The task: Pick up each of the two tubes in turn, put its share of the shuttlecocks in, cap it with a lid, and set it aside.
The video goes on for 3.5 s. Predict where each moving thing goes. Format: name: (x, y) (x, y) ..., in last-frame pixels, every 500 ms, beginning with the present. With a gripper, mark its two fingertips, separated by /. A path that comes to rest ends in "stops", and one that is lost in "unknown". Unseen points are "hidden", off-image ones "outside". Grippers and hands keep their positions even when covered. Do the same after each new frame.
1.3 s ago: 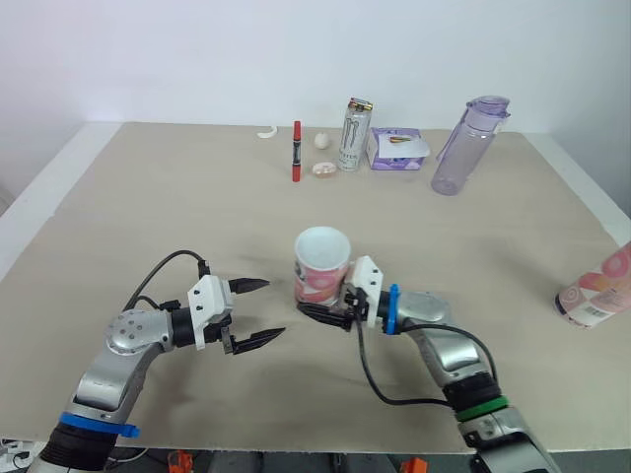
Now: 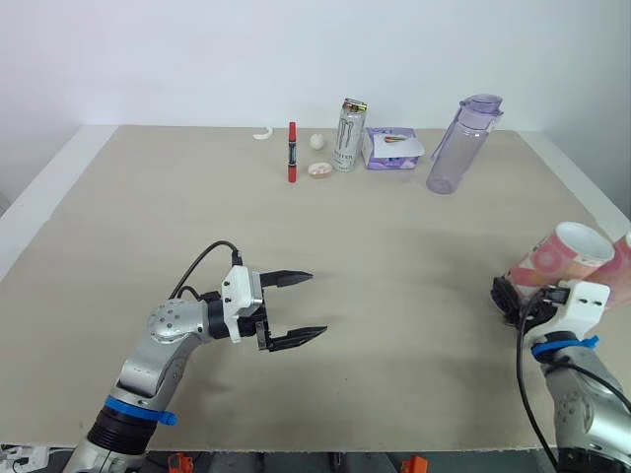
pink patterned tube with white lid: (553, 264) (543, 271) (533, 277) (523, 278) (513, 271) (509, 272) (512, 279) (514, 280)
left gripper: (314, 276)/(327, 328) (309, 275)/(322, 325) (304, 274)/(317, 322) (300, 274)/(314, 321) (297, 276)/(311, 323) (295, 278)/(309, 325) stops
right gripper: (495, 279)/(533, 271) (484, 288)/(524, 279) (474, 297)/(514, 287) (464, 299)/(506, 289) (457, 291)/(498, 281) (453, 292)/(494, 282) (461, 316)/(503, 306) (471, 341)/(514, 332)

